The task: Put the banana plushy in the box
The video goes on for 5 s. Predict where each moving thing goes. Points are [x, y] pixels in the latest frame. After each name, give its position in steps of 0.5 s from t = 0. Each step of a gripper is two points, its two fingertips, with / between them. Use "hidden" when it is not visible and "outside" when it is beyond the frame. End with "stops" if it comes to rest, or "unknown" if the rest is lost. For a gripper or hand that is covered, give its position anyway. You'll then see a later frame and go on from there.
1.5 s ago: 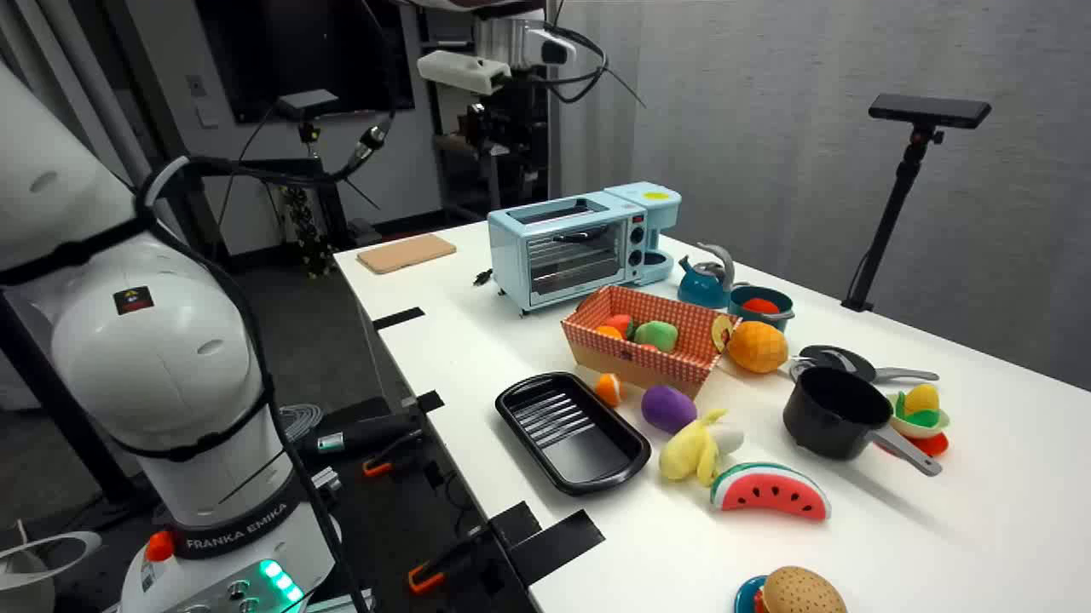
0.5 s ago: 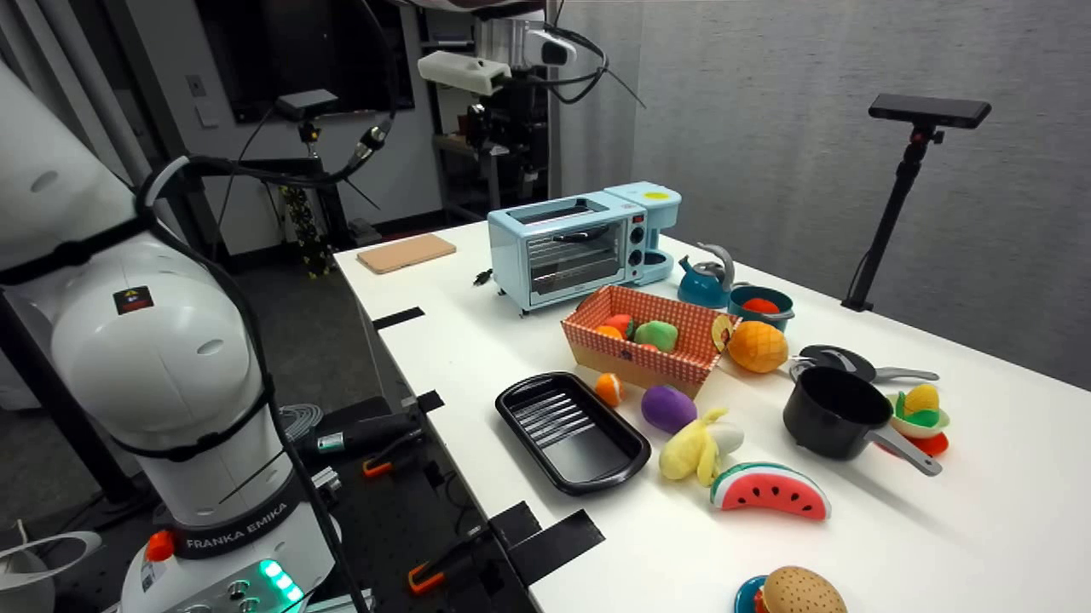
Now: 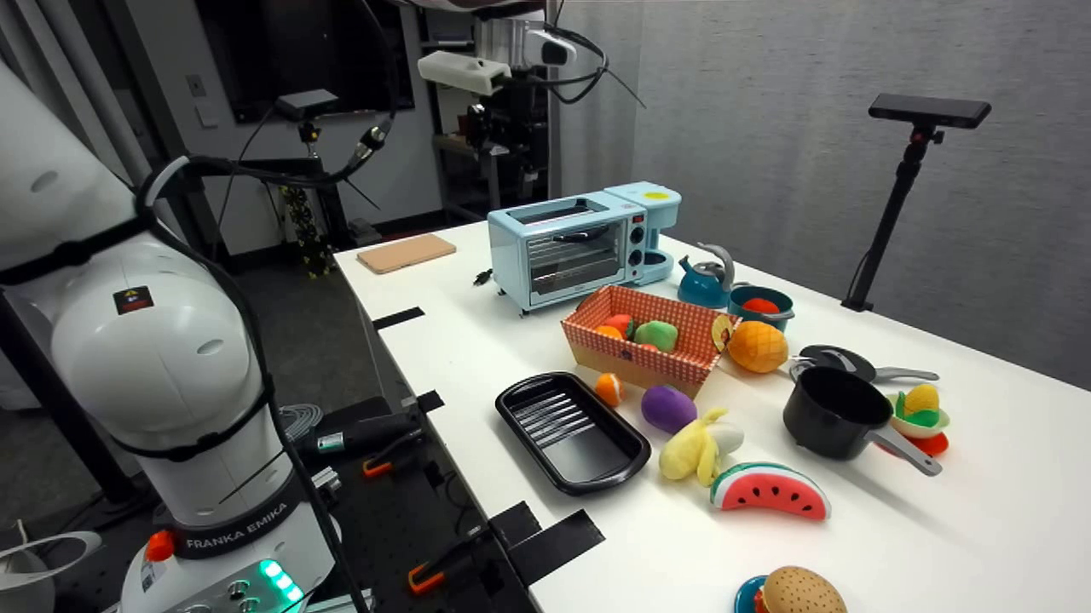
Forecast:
gripper: [526, 194]/[488, 179] [526, 194]/[488, 179] [526, 194]/[488, 179] [526, 194]/[488, 179] [526, 194]/[488, 179] [526, 194]/[488, 179] [532, 197]/[495, 180] [566, 202]/[532, 181] [594, 210]/[565, 182] [616, 210]/[585, 185] [635, 204]/[601, 183]

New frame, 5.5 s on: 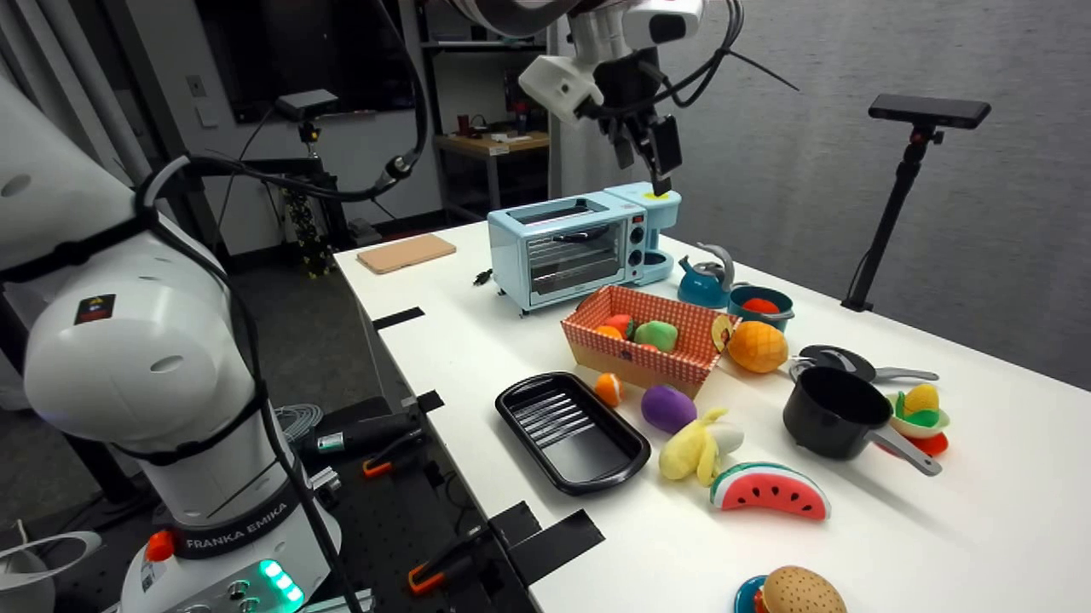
gripper: [663, 191]/[629, 167] [668, 214]/[641, 190] [661, 261]/[635, 228] [667, 284]/[642, 250] [671, 279]/[647, 245] [691, 284]/[672, 242] [665, 279]/[648, 236] [658, 271]/[646, 222] [679, 290]/[672, 237] [716, 319]/[705, 273] [735, 315]/[721, 271]

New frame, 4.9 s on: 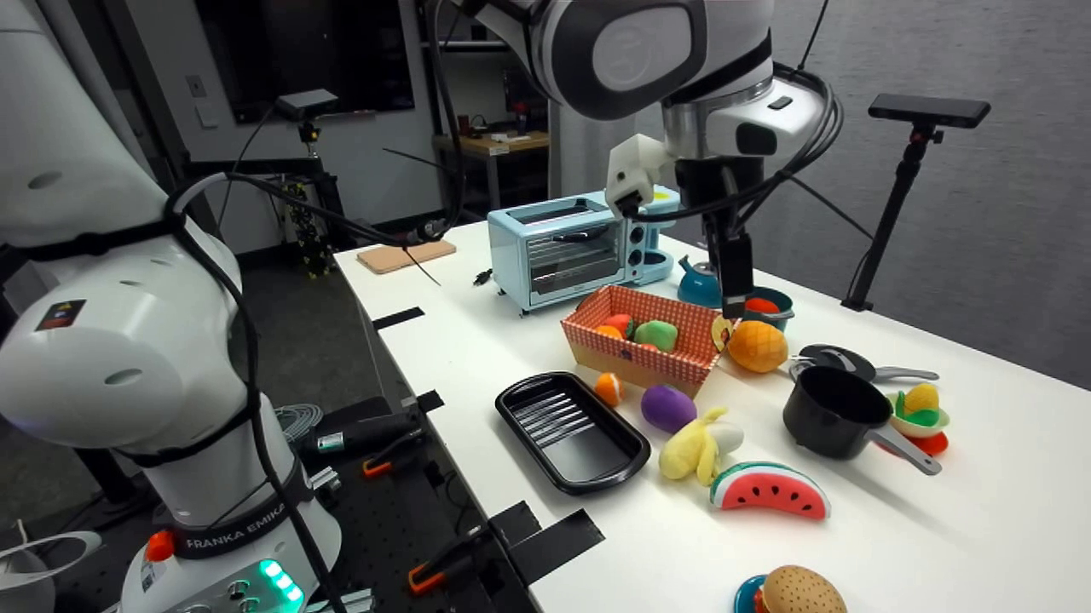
watermelon slice plushy: [771, 490] [771, 490] [771, 490] [771, 490] [771, 490] [771, 490] [771, 490] [771, 490] [771, 490] [771, 487] [772, 468]
gripper: [735, 316]/[721, 272] [735, 319]/[720, 275] [729, 365]/[718, 321] [740, 397]/[729, 354] [748, 405]/[735, 363] [747, 406]/[734, 363] [735, 431]/[724, 388] [728, 464]/[718, 421] [729, 474]/[719, 431] [728, 473]/[719, 435] [725, 466]/[722, 452]

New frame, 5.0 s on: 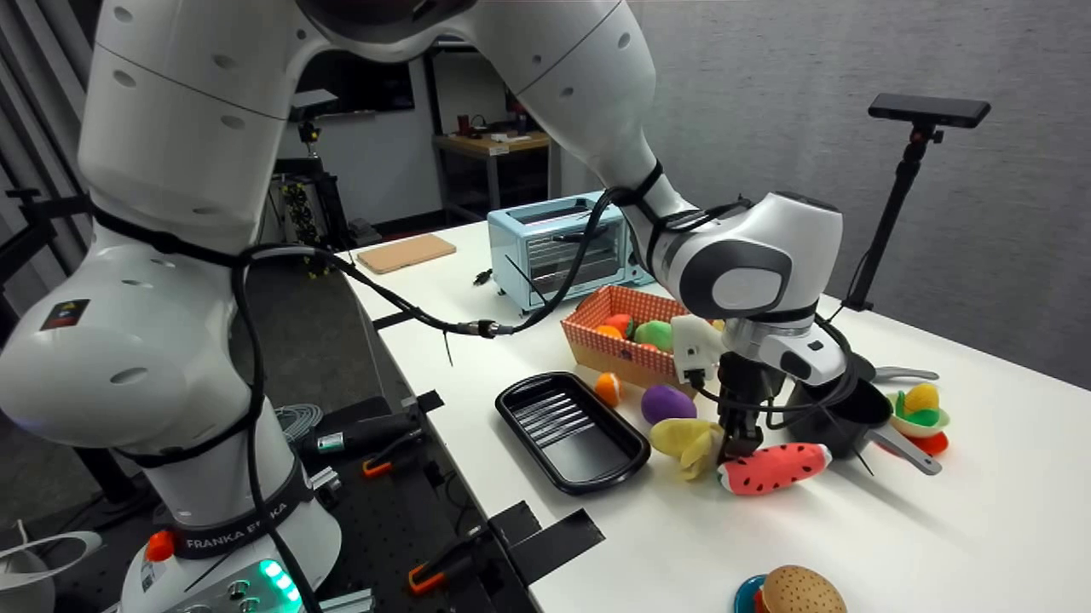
yellow banana plushy: [692, 443] [694, 437] [690, 405] [669, 363] [645, 340] [645, 325] [660, 316] [675, 307] stops
watermelon slice plushy: [772, 468] [789, 483] [793, 492] [794, 502] stops
gripper: [725, 466]/[722, 452] [726, 458]/[725, 455] [727, 418]/[726, 415] [699, 375]/[699, 372] [671, 351]/[670, 348] [663, 332]/[661, 330] [679, 310]/[677, 308] [706, 316]/[702, 313] stops

